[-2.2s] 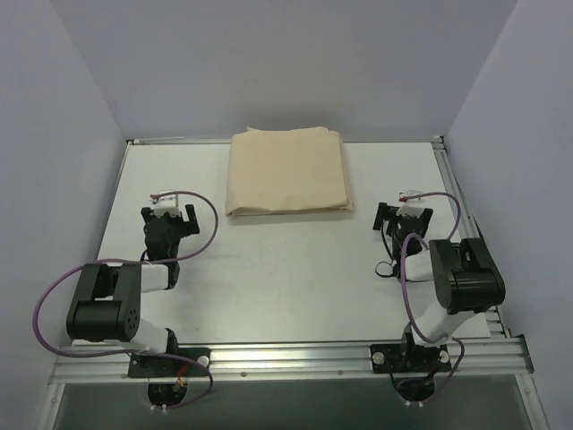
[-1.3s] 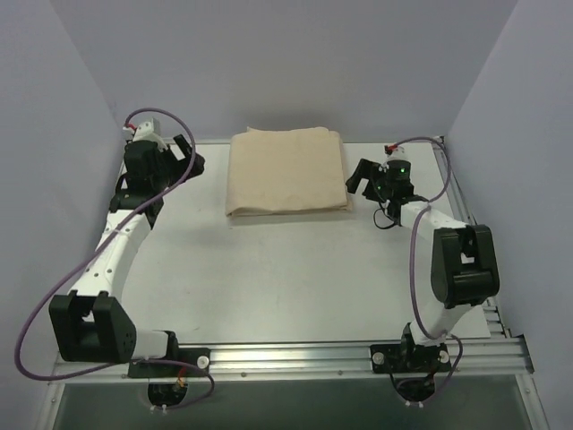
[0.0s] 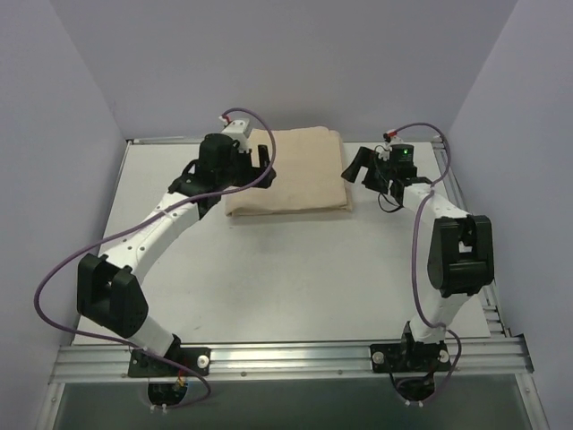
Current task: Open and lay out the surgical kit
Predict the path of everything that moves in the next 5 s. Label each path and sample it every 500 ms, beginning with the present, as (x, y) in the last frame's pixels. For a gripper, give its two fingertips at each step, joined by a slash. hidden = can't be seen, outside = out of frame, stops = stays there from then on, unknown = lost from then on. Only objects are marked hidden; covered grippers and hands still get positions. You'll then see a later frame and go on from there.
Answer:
robot's left gripper: (246, 170)/(272, 172) (209, 168)/(235, 164) (226, 190)/(246, 181) (232, 198)/(247, 190) (232, 202)/(247, 194) (229, 176)/(253, 173) (311, 176)/(330, 192) (334, 198)/(348, 214) (333, 197)/(346, 212) (337, 203)/(346, 214) (341, 198)/(341, 198)
robot's right gripper: (343, 175)/(368, 184) (335, 184)/(356, 192) (330, 184)/(348, 189) (327, 189)/(340, 192) (328, 192)/(341, 196) (333, 185)/(357, 193) (380, 189)/(402, 203) (404, 194)/(424, 211) (399, 199)/(417, 215) stops

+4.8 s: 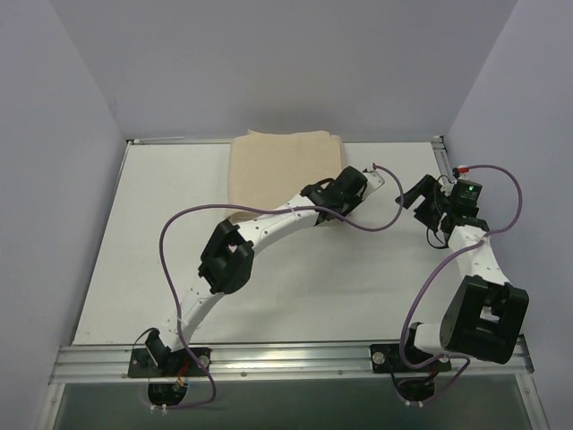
beige cloth wrap: (287, 176) (286, 176) (269, 172) (236, 182) (236, 182) (236, 182) (236, 182) (236, 182) (244, 181) (284, 176) (286, 183)
robot's left gripper: (340, 203)/(343, 207) (332, 190)/(332, 190) (179, 146)/(179, 146) (103, 186)/(126, 176) (142, 190)/(159, 181) (165, 191)/(181, 182) (168, 189)/(183, 181) (170, 188)/(184, 180) (175, 188)/(188, 180) (181, 201)/(193, 193) (183, 217)/(197, 208)
robot's right gripper: (398, 199)/(417, 215) (397, 199)/(416, 215) (379, 192)/(398, 205) (340, 189)/(362, 196) (250, 181)/(274, 174) (226, 204)/(246, 195) (232, 203)/(242, 199) (235, 196)/(240, 194) (275, 174)/(279, 173) (439, 186)/(454, 193) (404, 147)/(433, 159)

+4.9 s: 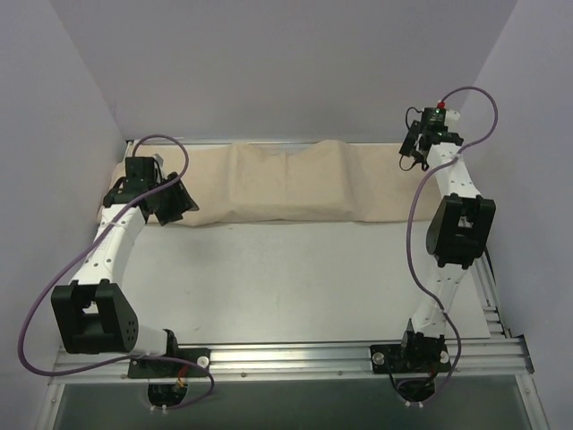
robot's left gripper: (183, 215)/(197, 207) (193, 219)/(206, 212) (196, 222)/(209, 215) (199, 220)/(211, 214) (199, 219)/(212, 213) (200, 221)/(212, 214) (200, 222)/(212, 215) (201, 222)/(213, 216) (201, 220)/(211, 214) (195, 216)/(205, 209) (195, 219)/(205, 213)
robot's right gripper: (411, 155)/(441, 167) (345, 139)/(366, 151) (342, 135)/(361, 149) (358, 135)/(375, 145) (354, 151)/(370, 156) (355, 155)/(369, 157) (362, 156)/(371, 158) (366, 157)/(369, 158) (371, 149)/(373, 149) (374, 166)/(376, 167) (394, 211)/(417, 227)

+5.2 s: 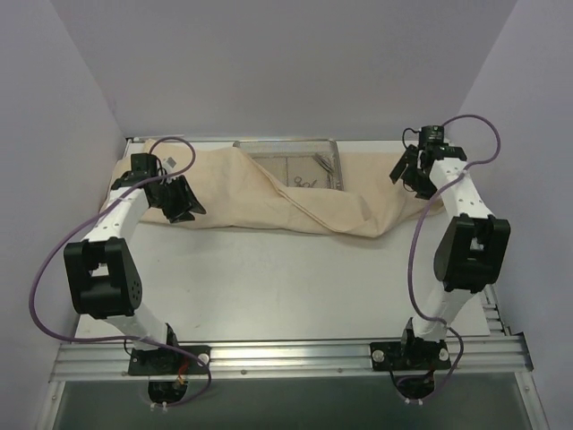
robot's left gripper: (195, 219)/(205, 213) (195, 219)/(205, 213) (194, 218)/(204, 212) (192, 218)/(202, 211) (191, 217)/(201, 211) (189, 222)/(198, 216) (191, 215)/(201, 206) (193, 210)/(204, 201) stops
robot's right gripper: (395, 185)/(416, 198) (368, 164)/(394, 169) (371, 179)/(392, 181) (374, 186)/(391, 187) (391, 188)/(395, 189) (403, 194)/(406, 195) (429, 218)/(433, 219) (419, 225)/(422, 227) (414, 213)/(433, 222) (424, 213)/(447, 227) (411, 212)/(432, 224)

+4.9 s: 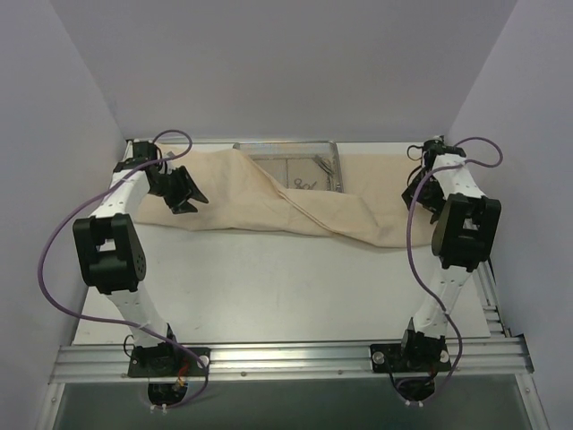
beige cloth wrap: (287, 193) (287, 193) (287, 193) (287, 193) (288, 194) (289, 195) (289, 195) (289, 194) (288, 194) (290, 200) (292, 206)
robot's left gripper: (197, 210)/(207, 201) (201, 201)/(213, 192) (211, 183)/(224, 175) (248, 163)/(260, 157) (262, 177)/(274, 168) (280, 183)/(292, 173) (283, 180)/(292, 172) (285, 179)/(285, 179) (275, 188)/(275, 188) (264, 245)/(264, 245) (249, 261)/(264, 258)
robot's right gripper: (412, 210)/(433, 223) (417, 221)/(423, 225) (423, 221)/(426, 223) (409, 216)/(412, 218) (412, 229)/(415, 231) (421, 239)/(424, 241) (423, 239)/(426, 241) (428, 231)/(431, 233) (430, 222)/(433, 224) (431, 233)/(434, 235) (432, 235)/(435, 238)

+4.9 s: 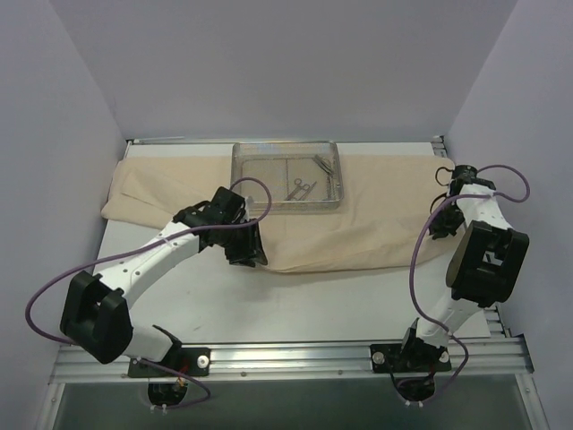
robot's left gripper: (255, 264)/(266, 261) (191, 223)/(204, 214) (160, 205)/(170, 195) (160, 208)/(171, 197) (162, 212)/(171, 202) (165, 204)/(168, 201) (165, 203)/(168, 200) (166, 202)/(175, 193) (172, 194)/(173, 194) (168, 199)/(168, 199) (157, 206)/(164, 200)
robot's right gripper: (432, 236)/(435, 238) (410, 224)/(413, 226) (402, 222)/(405, 223) (403, 215)/(406, 217) (404, 216)/(407, 218) (404, 215)/(407, 217) (404, 215)/(407, 217) (404, 215)/(407, 217) (404, 214)/(407, 216) (407, 216)/(410, 217) (448, 248)/(451, 251)

